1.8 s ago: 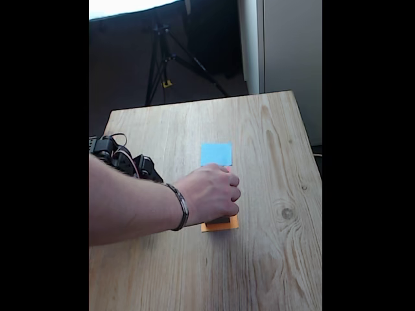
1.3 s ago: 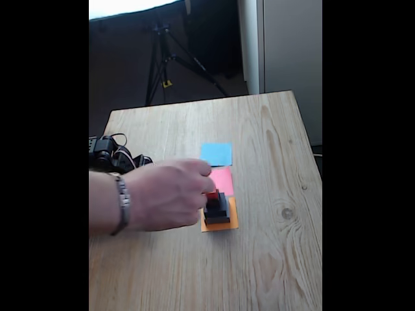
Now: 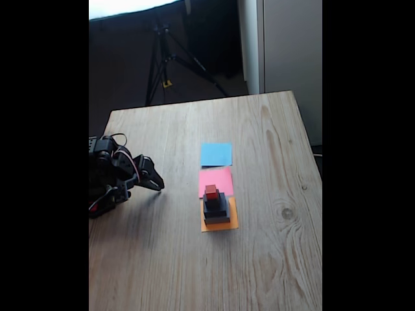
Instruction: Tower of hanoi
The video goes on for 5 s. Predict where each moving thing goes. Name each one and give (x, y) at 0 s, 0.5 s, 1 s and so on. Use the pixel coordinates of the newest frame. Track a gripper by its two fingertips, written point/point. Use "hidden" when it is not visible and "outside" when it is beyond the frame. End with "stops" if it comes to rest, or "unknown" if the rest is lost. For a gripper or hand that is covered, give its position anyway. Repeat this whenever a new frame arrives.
black robot gripper: (160, 190)/(163, 188) (160, 190)/(163, 188) (160, 190)/(163, 188) (160, 190)/(163, 188) (160, 190)/(163, 188) (160, 190)/(163, 188) (167, 183)/(170, 179) (175, 175)/(177, 170) (185, 168)/(187, 162) (190, 179)/(195, 167) (197, 191)/(204, 172)

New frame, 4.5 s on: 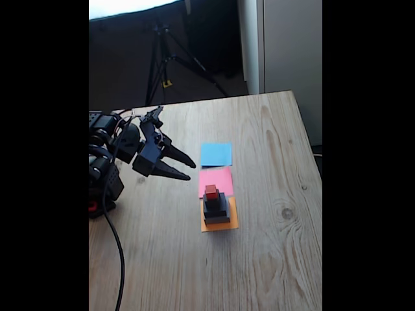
small red cube: (211, 192) (211, 192) (211, 192) (211, 192) (211, 192) (211, 192) (211, 192) (211, 191) (211, 192) (212, 185) (197, 162)
black robot gripper: (190, 179)/(195, 167) (197, 191)/(204, 172) (204, 200)/(211, 176) (209, 202)/(215, 178) (211, 201)/(217, 179) (212, 199)/(217, 179) (213, 198)/(217, 181) (213, 198)/(216, 185) (212, 198)/(215, 187) (212, 190)/(215, 179) (198, 168)/(201, 157)

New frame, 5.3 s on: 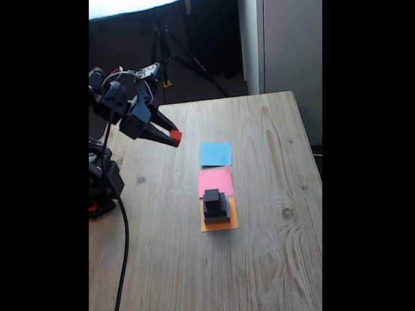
small red cube: (175, 138) (153, 120) (180, 152) (194, 168) (203, 175) (206, 175) (209, 178) (207, 178) (208, 181) stops
black robot gripper: (176, 144)/(180, 133) (154, 126)/(158, 115) (181, 158)/(183, 148) (196, 173)/(198, 163) (205, 180)/(207, 169) (208, 180)/(209, 169) (212, 182)/(211, 172) (211, 183)/(209, 171) (210, 187)/(209, 175) (209, 183)/(209, 172) (209, 179)/(208, 169)

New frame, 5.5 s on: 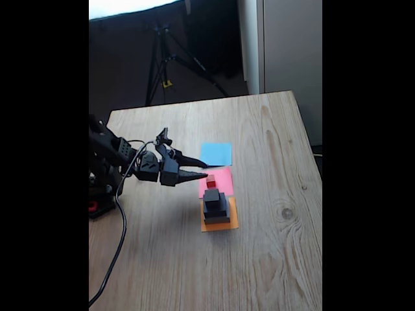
black robot gripper: (208, 175)/(207, 166) (183, 165)/(183, 158) (161, 164)/(164, 157) (166, 183)/(173, 170) (182, 197)/(190, 178) (194, 201)/(201, 181) (202, 205)/(209, 184) (206, 208)/(213, 186) (210, 208)/(216, 186) (213, 206)/(218, 186) (213, 206)/(217, 189)

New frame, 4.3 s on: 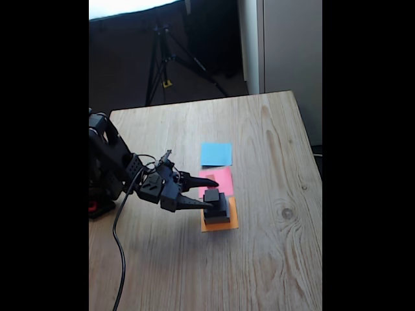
small black cube: (212, 198) (212, 198) (212, 199) (213, 194) (199, 167) (161, 127) (149, 111) (169, 126) (195, 141) (206, 144) (209, 147)
black robot gripper: (213, 206)/(219, 185) (213, 206)/(217, 189) (213, 206)/(217, 191) (214, 201)/(219, 186) (200, 174)/(204, 160) (164, 134)/(166, 120) (152, 117)/(152, 105) (172, 130)/(171, 121) (199, 145)/(196, 136) (211, 147)/(206, 138) (214, 150)/(209, 141)

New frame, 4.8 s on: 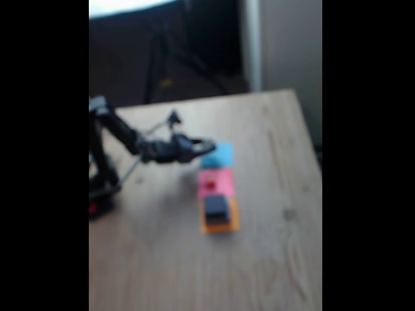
small black cube: (208, 146) (209, 148) (211, 151) stops
black robot gripper: (213, 149)/(209, 140) (215, 151)/(209, 142) (216, 154)/(210, 143) (217, 156)/(210, 145) (219, 148)/(210, 137) (202, 144)/(200, 141) (174, 122)/(173, 119) (155, 120)/(156, 115) (170, 148)/(170, 137) (192, 174)/(191, 156) (203, 181)/(202, 163)

